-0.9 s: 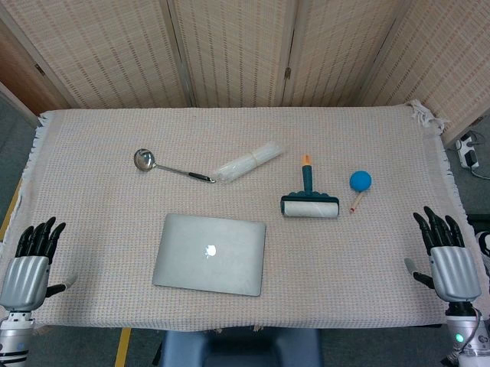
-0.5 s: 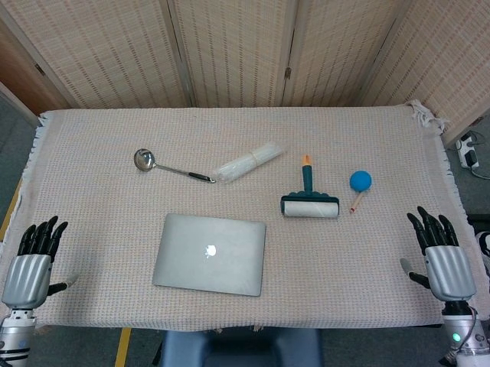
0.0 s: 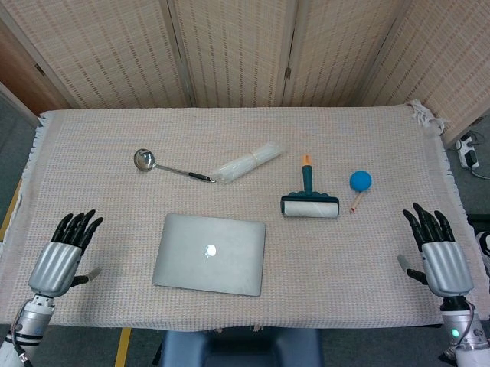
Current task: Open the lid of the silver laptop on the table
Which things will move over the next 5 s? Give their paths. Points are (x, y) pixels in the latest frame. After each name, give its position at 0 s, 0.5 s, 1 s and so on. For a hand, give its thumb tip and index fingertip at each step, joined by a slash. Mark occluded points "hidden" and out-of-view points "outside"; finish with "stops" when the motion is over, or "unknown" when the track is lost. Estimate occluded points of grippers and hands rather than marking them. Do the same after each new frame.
silver laptop: (210, 254) (210, 254) (210, 254) (210, 254) (210, 254) (212, 245) (215, 234) (220, 225) (224, 222) stops
left robot hand: (100, 269)/(102, 218) (162, 274)/(186, 227) (194, 284)/(224, 246) (203, 293)/(234, 258) (203, 292)/(234, 256) (205, 282)/(230, 250) (209, 261)/(229, 238) (218, 237)/(237, 213) (222, 227)/(240, 201) stops
right robot hand: (399, 256)/(403, 210) (393, 256)/(395, 210) (392, 257)/(394, 211) (392, 258)/(394, 212) (393, 258)/(395, 212) (392, 258)/(394, 212) (383, 263)/(382, 220) (358, 272)/(342, 239) (317, 283)/(292, 259) (279, 267)/(256, 250) (272, 265)/(249, 249)

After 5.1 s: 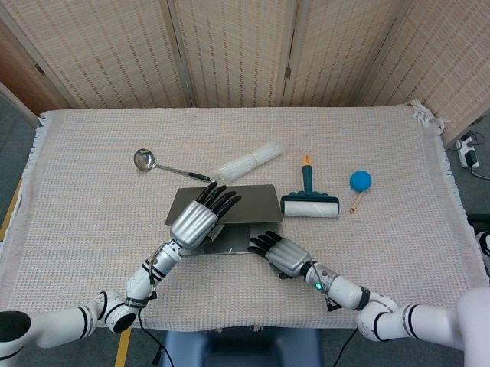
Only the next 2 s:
silver laptop: (225, 219) (226, 219) (224, 207) (222, 199) (224, 199)
left robot hand: (223, 225)/(240, 197) (213, 206)/(227, 173) (185, 168)/(188, 128) (172, 154)/(170, 112) (154, 162)/(150, 120)
right robot hand: (270, 265)/(247, 248) (270, 265)/(247, 248) (269, 263)/(247, 246) (269, 262)/(246, 246) (278, 254)/(255, 234)

